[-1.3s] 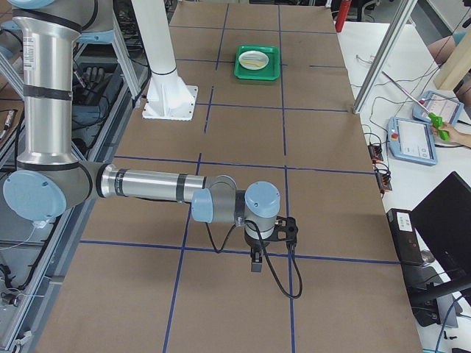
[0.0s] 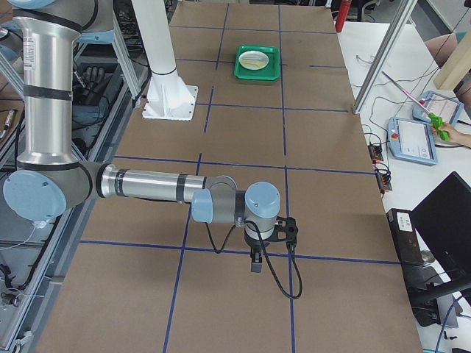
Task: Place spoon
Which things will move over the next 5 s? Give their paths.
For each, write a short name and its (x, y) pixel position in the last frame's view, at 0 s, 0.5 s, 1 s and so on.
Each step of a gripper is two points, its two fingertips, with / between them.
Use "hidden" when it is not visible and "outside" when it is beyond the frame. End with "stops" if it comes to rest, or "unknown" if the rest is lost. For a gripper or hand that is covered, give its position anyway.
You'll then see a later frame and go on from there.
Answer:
yellow plastic spoon: (254, 63) (254, 63) (254, 63) (254, 63) (254, 63) (254, 63) (254, 63) (254, 64) (256, 66) (257, 69) (255, 74)
right gripper: outside (272, 22)/(274, 20) (265, 37)/(267, 34) (258, 53)/(259, 50) (252, 64)/(254, 61) (252, 64)/(254, 61) (252, 65)/(253, 62) (253, 65)/(254, 63) (256, 68)/(256, 65) stops

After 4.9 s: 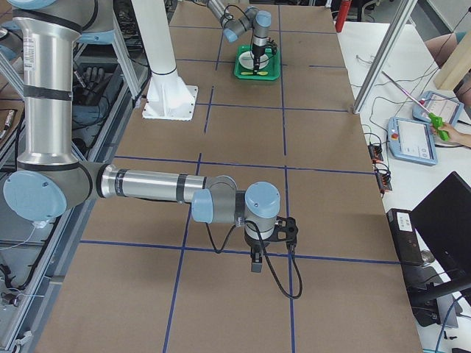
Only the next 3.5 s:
right gripper: (255, 74)/(255, 72) (267, 52)/(267, 50) (279, 30)/(279, 28) outside outside outside outside outside

